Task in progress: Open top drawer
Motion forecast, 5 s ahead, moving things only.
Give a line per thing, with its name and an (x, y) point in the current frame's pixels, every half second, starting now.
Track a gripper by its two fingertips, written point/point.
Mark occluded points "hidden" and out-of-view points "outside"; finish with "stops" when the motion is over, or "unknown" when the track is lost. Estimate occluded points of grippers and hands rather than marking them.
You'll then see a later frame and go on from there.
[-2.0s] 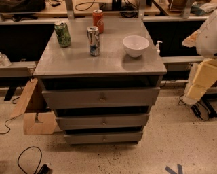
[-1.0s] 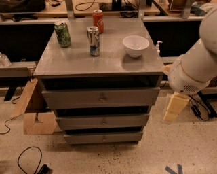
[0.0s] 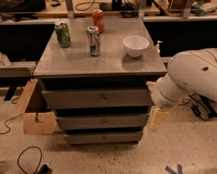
grey wooden drawer: (101, 93) (101, 93) (101, 93) (101, 93) (101, 93) (101, 93) (101, 94) (101, 97) (101, 101) stops
robot gripper with yellow fingers: (146, 83)/(153, 131) (143, 85)/(150, 129) (140, 84)/(147, 127) (138, 83)/(144, 123) (137, 83)/(143, 120) (136, 85)/(140, 118) (136, 87)/(137, 110) (138, 93)/(139, 105) (142, 99)/(142, 108) (144, 101)/(145, 109) (144, 101)/(145, 109)

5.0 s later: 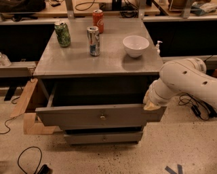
grey wooden drawer: (101, 103) (101, 103) (101, 103) (101, 103) (101, 103) (101, 105) (101, 111) stops
robot gripper with yellow fingers: (144, 101)/(145, 109) (144, 97)/(146, 114) (144, 85)/(151, 126) (141, 88)/(148, 128) (142, 95)/(147, 126) (145, 107)/(146, 125) (148, 119)/(149, 129) (149, 120)/(150, 130) (149, 120)/(151, 131) (149, 120)/(151, 132) (150, 111)/(154, 142)

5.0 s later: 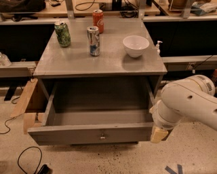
grey wooden drawer: (101, 112) (101, 112) (101, 112) (101, 112) (101, 112) (101, 112) (101, 112) (101, 116) (101, 119) (101, 122) (101, 124)
robot gripper with yellow fingers: (150, 111)/(154, 142) (151, 103)/(157, 149) (149, 98)/(155, 140) (143, 103)/(146, 122) (141, 107)/(143, 117) (142, 111)/(143, 118) (142, 115)/(142, 120) (143, 123)/(144, 128) (146, 127)/(147, 132) (146, 128)/(147, 133) (146, 124)/(148, 138)

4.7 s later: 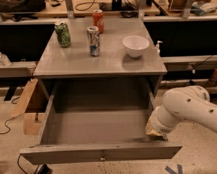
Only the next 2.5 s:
grey wooden drawer: (101, 123) (101, 125) (101, 127) stops
robot gripper with yellow fingers: (146, 129)/(147, 134) (146, 121)/(149, 140) (147, 114)/(150, 145) (151, 105)/(156, 146) (163, 93)/(170, 136) (175, 81)/(184, 127)

